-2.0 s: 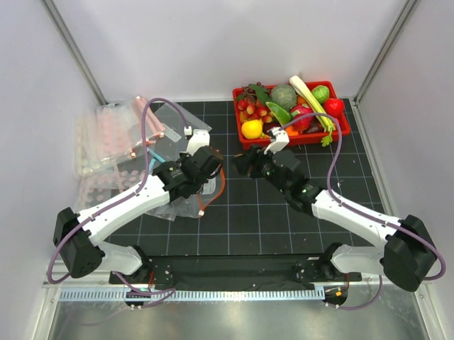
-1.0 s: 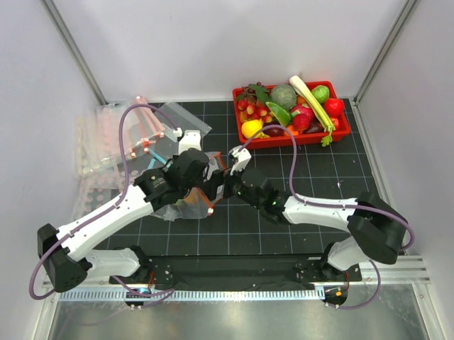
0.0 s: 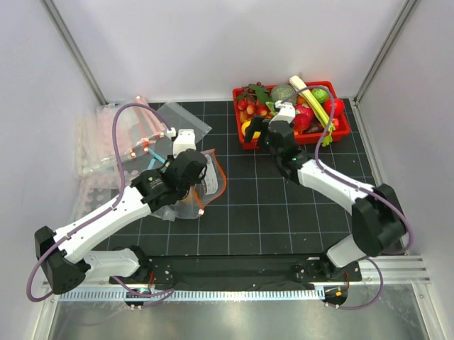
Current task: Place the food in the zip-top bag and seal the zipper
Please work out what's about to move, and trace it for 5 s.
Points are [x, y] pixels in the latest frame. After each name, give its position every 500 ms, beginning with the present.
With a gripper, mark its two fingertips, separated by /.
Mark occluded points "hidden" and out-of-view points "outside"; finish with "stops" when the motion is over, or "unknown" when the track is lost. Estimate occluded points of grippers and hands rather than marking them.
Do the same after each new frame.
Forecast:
green-orange mango: [182, 195] [182, 195] [182, 195] [182, 195] [182, 195] [182, 196] [181, 200] [178, 202] stops
round yellow lemon: [252, 129] hidden hidden [255, 125] [232, 162] [217, 173] [208, 177] [190, 195] [186, 198] stops
robot's left gripper: [190, 168]/[191, 168] [190, 168]/[191, 168] [191, 169]/[191, 169] [191, 169]/[191, 169] [191, 169]/[192, 169] [196, 172]/[197, 172] [194, 171]/[194, 171] [190, 171]/[191, 171] [183, 169]/[184, 169] stops
robot's right gripper: [247, 130]/[270, 133] [241, 123]/[264, 126] [245, 128]/[263, 131] [248, 123]/[268, 126] [223, 171]/[241, 165] [207, 183]/[223, 172] [199, 187]/[218, 175] [204, 178]/[224, 169] [211, 179]/[225, 175] [213, 174]/[232, 168] [250, 143]/[269, 143]

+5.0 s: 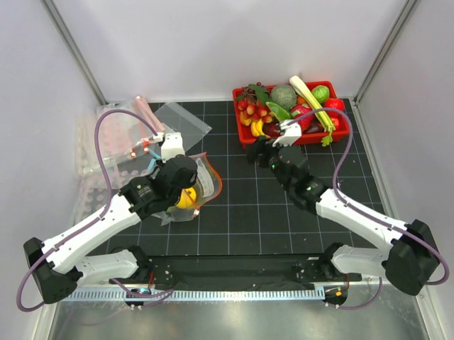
clear zip-top bag with orange zipper: [189, 189] [189, 189] [189, 189] [189, 189] [189, 189] [189, 189] [187, 190] [187, 190] [193, 193] [199, 193] [197, 193]
green-orange mango: [176, 203] [176, 203] [176, 203] [176, 203] [176, 203] [176, 203] hidden hidden [179, 203] [186, 205] [182, 206]
round yellow lemon: [185, 198] [186, 198] [186, 198] [186, 198] [186, 198] [187, 198] [184, 198] [184, 198] [189, 199] [198, 200] [193, 200]
watermelon slice: [279, 113] hidden hidden hidden hidden [246, 136] [229, 165] [226, 173] [216, 178] [209, 184] [209, 185]
robot's left gripper: [181, 169]/[182, 169] [183, 170]/[184, 170] [184, 170]/[185, 170] [185, 170]/[185, 170] [184, 169]/[185, 169] [185, 170]/[186, 170] [185, 170]/[186, 170] [185, 170]/[186, 170] [195, 174]/[195, 174] [195, 172]/[196, 172] [191, 171]/[191, 171]
robot's right gripper: [246, 145]/[266, 144] [258, 117]/[277, 116] [268, 115]/[287, 109] [273, 109]/[283, 106] [282, 98]/[293, 97] [263, 114]/[275, 113] [227, 169]/[236, 162] [230, 170]/[239, 161] [219, 178]/[227, 169] [206, 182]/[217, 170] [214, 175]/[229, 161]

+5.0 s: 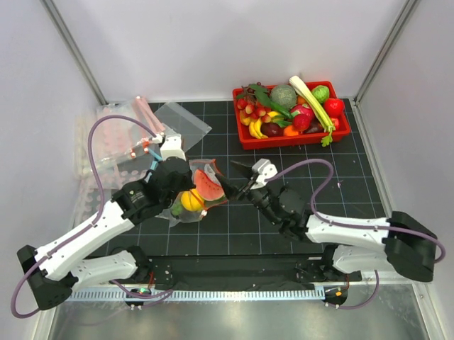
clear zip-top bag with orange zipper: [196, 193] [190, 192] [185, 188] [187, 188] [209, 179] [194, 187] [185, 192] [187, 192] stops
green-orange mango: [182, 206] [175, 208] [170, 203] hidden hidden [175, 209] stops
round yellow lemon: [192, 200] [186, 200] [182, 196] [183, 198] [220, 189] [192, 199] [182, 204] stops
watermelon slice: [209, 186] [201, 184] [197, 181] [197, 183] hidden [190, 184] [188, 189] stops
robot's left gripper: [190, 171]/[191, 171] [180, 170]/[180, 170] [172, 168]/[173, 168] [177, 170]/[178, 170] [181, 170]/[182, 170] [172, 168]/[172, 168] [179, 170]/[179, 170] stops
robot's right gripper: [216, 173]/[230, 161] [211, 173]/[224, 167] [214, 182]/[221, 179] [215, 182]/[215, 182] [223, 163]/[223, 163] [224, 170]/[224, 170] [216, 178]/[232, 172] [265, 142]/[282, 145] [254, 120]/[272, 120] [246, 107]/[265, 102] [240, 87]/[257, 82]

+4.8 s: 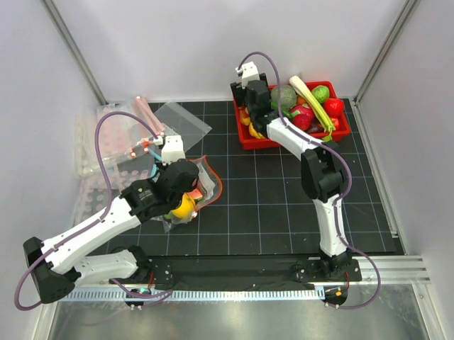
clear zip-top bag with orange zipper: [189, 193] [189, 193] [190, 193] [191, 194] [194, 194] [209, 186] [223, 184] [232, 184] [231, 184] [230, 182] [227, 183]
green-orange mango: [172, 211] [172, 211] [173, 211] [174, 211] [174, 211] [189, 203] [204, 200] [214, 201] stops
round yellow lemon: [183, 206] [183, 206] [184, 206] [186, 207] [186, 207] [200, 200] [215, 199] [225, 199] stops
watermelon slice: [191, 190] [191, 190] [193, 190] [194, 191] [196, 191] [213, 183] [229, 184] [238, 186] [236, 186] [234, 182] [231, 178]
red lychee bunch with leaves: [254, 105] [255, 105] [260, 103] [259, 121] [264, 156] [263, 169] [258, 172] [251, 173] [246, 173] [240, 173] [237, 178]
robot's left gripper: [180, 170]/[181, 170] [181, 171]/[182, 171] [183, 171]/[183, 171] [186, 173]/[186, 173] [190, 174]/[191, 174] [204, 163]/[205, 163] [221, 163]/[221, 163] [230, 162]/[230, 162] [229, 163]/[229, 163] [222, 161]/[222, 161] [220, 161]/[221, 161]
robot's right gripper: [240, 93]/[259, 87] [248, 90]/[248, 90] [260, 83]/[261, 83] [263, 91]/[264, 91] [268, 138]/[269, 138] [270, 146]/[271, 145] [270, 150]/[271, 149] [264, 152]/[264, 152] [259, 152]/[260, 151] [249, 154]/[249, 153] [244, 160]/[245, 159]

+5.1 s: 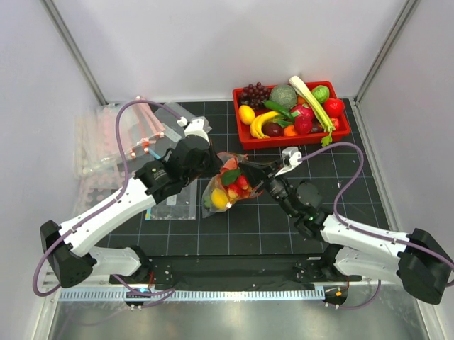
clear zip-top bag with orange zipper: [227, 183] [210, 191] [213, 191] [214, 192] [213, 193] [214, 192] [206, 191] [198, 189] [200, 187] stops
green-orange mango: [212, 200] [195, 205] [199, 206] [201, 208] [201, 210] [203, 209] [193, 205] [184, 199] [184, 194] stops
round yellow lemon: [222, 198] [208, 205] [211, 206] [213, 208] [213, 210] [214, 210] [205, 207] [196, 203] [196, 200] stops
watermelon slice: [230, 177] [219, 188] [219, 189] [218, 191] [218, 192] [217, 191] [211, 189] [205, 187] stops
red lychee bunch with leaves: [236, 179] [221, 183] [221, 185] [220, 187] [220, 189] [216, 189] [211, 189] stops
robot's left gripper: [221, 162]/[221, 162] [216, 164]/[217, 164] [210, 162]/[211, 162] [206, 161]/[207, 161] [204, 160]/[205, 160] [200, 160]/[200, 160] stops
robot's right gripper: [240, 162]/[241, 162] [218, 172]/[219, 171] [217, 174]/[218, 173] [218, 179]/[219, 178] [218, 183]/[219, 182] [216, 188]/[217, 187] [209, 187]/[210, 186] [205, 187]/[206, 186] [200, 187]/[208, 180] [213, 177]/[217, 174] [210, 184]/[214, 180]

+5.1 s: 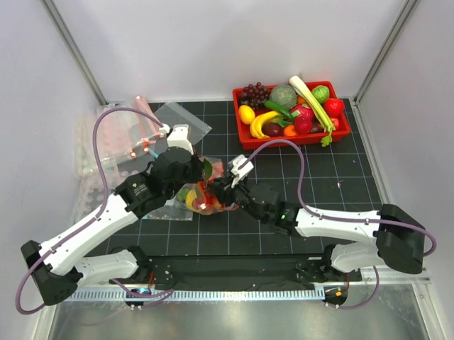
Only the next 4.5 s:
clear zip-top bag with orange zipper: [203, 188] [207, 188] [205, 188] [201, 187] [205, 188] [195, 186] [185, 182] [206, 173] [220, 176] [224, 178]
round yellow lemon: [198, 200] [201, 201] [200, 201] [195, 199] [197, 201] [185, 200] [177, 197] [206, 193] [226, 196] [229, 195]
watermelon slice: [207, 186] [210, 186] [210, 186] [205, 186] [209, 187] [199, 185] [190, 182] [209, 178] [221, 184] [225, 185]
red lychee bunch with leaves: [210, 191] [214, 193] [212, 194] [207, 193] [210, 194] [199, 191] [188, 185] [205, 180] [216, 187] [223, 188]
clear bag with blue zipper: [168, 200] [168, 200] [168, 200] [168, 200] [166, 199] [159, 199] [157, 199] [177, 198] [197, 203] [200, 203]
robot's left gripper: [202, 163]/[203, 163] [207, 166]/[208, 166] [205, 166]/[206, 166] [202, 165]/[203, 165] [202, 164]/[202, 164] [185, 160]/[186, 160] [167, 157]/[168, 157] [195, 162]/[196, 162] [224, 174]/[224, 174] [226, 170]/[227, 170]
robot's right gripper: [208, 183]/[214, 179] [210, 178]/[216, 174] [212, 176]/[213, 175] [203, 181]/[213, 176] [211, 175]/[224, 168] [212, 174]/[227, 168] [212, 178]/[222, 174] [221, 173]/[221, 173] [223, 171]/[223, 171] [234, 165]/[234, 165]

